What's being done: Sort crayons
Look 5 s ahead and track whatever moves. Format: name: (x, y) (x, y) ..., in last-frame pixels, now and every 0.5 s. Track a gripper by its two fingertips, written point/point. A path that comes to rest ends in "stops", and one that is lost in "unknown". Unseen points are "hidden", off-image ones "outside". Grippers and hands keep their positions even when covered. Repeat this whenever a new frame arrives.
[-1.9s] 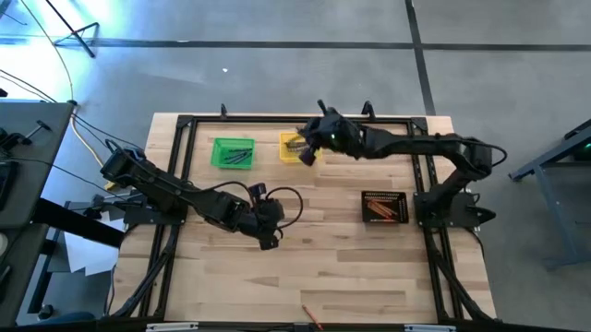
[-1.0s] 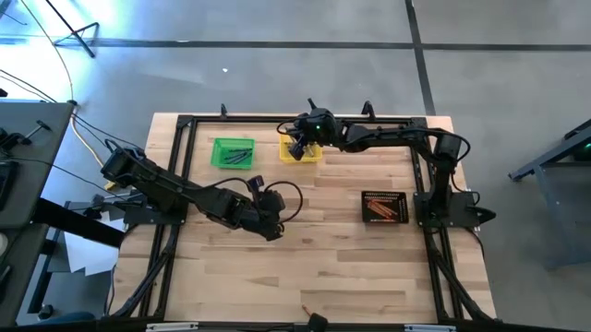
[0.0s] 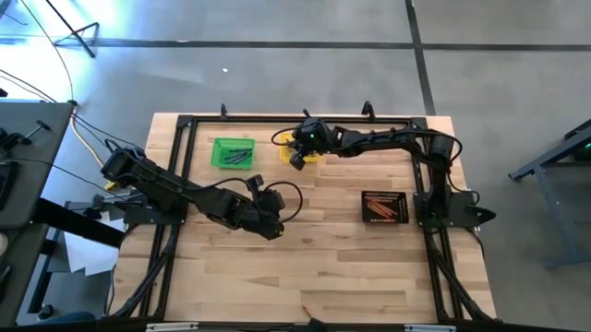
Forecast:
robot's left gripper: (281, 197)/(284, 203) (281, 197)/(284, 203) (281, 199)/(283, 204) (283, 223)/(284, 229) (290, 257)/(289, 263) (297, 290)/(295, 296) (306, 308)/(302, 313) (310, 309)/(306, 314) (310, 307)/(307, 312) (305, 307)/(302, 312) (306, 302)/(303, 307)
robot's right gripper: (290, 144)/(290, 144) (295, 147)/(295, 147) (301, 152)/(304, 147) (341, 179)/(343, 173) (358, 228)/(361, 221) (371, 266)/(375, 259) (375, 283)/(379, 276) (377, 289)/(381, 282) stops

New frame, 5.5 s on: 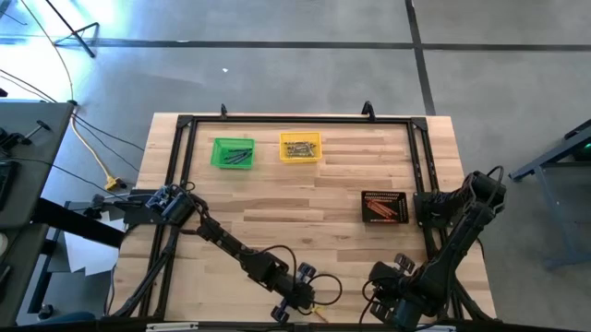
orange crayon: (318, 314) (318, 314) (326, 301) (328, 290) (332, 288) (340, 278) (352, 252) (365, 224) (379, 199) stops
robot's left gripper: (308, 298)/(307, 300) (307, 298)/(307, 298) (313, 288)/(313, 288) (316, 280)/(316, 280) (320, 281)/(320, 281) (325, 277)/(325, 277) (339, 254)/(339, 254) (358, 224)/(358, 224) (369, 201)/(369, 201) stops
robot's right gripper: (375, 289)/(379, 282) (375, 289)/(379, 282) (375, 289)/(379, 282) (375, 290)/(379, 283) (375, 290)/(379, 283) (377, 291)/(380, 284) (390, 300)/(394, 293) (398, 297)/(402, 290) (402, 286)/(406, 279) (400, 282)/(404, 276) (400, 281)/(404, 275)

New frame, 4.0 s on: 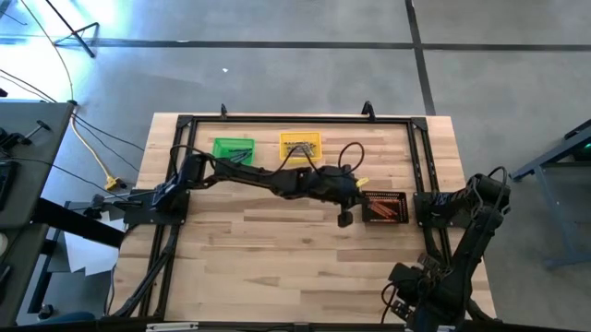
orange crayon: (379, 199) (380, 199) (381, 198) (381, 198) (372, 206) (369, 210) hidden hidden hidden (369, 210) (369, 210)
robot's left gripper: (369, 201)/(369, 201) (369, 197)/(369, 197) (369, 197)/(369, 197) (369, 197)/(369, 198) (369, 195)/(369, 199) (369, 195)/(369, 200) (348, 217)/(348, 222) (305, 241)/(305, 246) (289, 248)/(290, 253) stops
robot's right gripper: (402, 286)/(406, 279) (400, 282)/(404, 276) (400, 281)/(404, 275) (400, 282)/(404, 275) (400, 282)/(404, 275) (400, 282)/(404, 275) (381, 270)/(385, 263) (360, 235)/(364, 228) (351, 217)/(353, 210) (366, 200)/(365, 193) (373, 180)/(374, 173)

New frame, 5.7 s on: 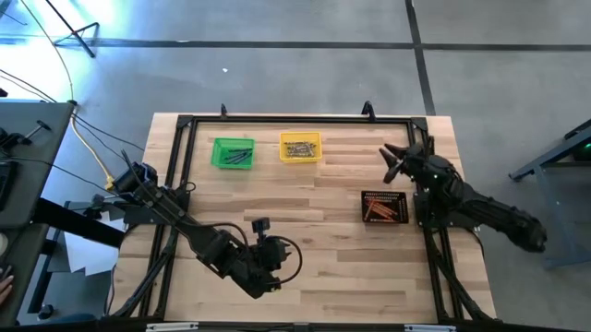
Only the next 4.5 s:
robot's left gripper: (290, 246)/(291, 251) (291, 243)/(292, 248) (299, 247)/(299, 252) (295, 248)/(295, 254) (256, 216)/(256, 221) (235, 210)/(235, 214) (230, 208)/(230, 212) (227, 204)/(226, 209) stops

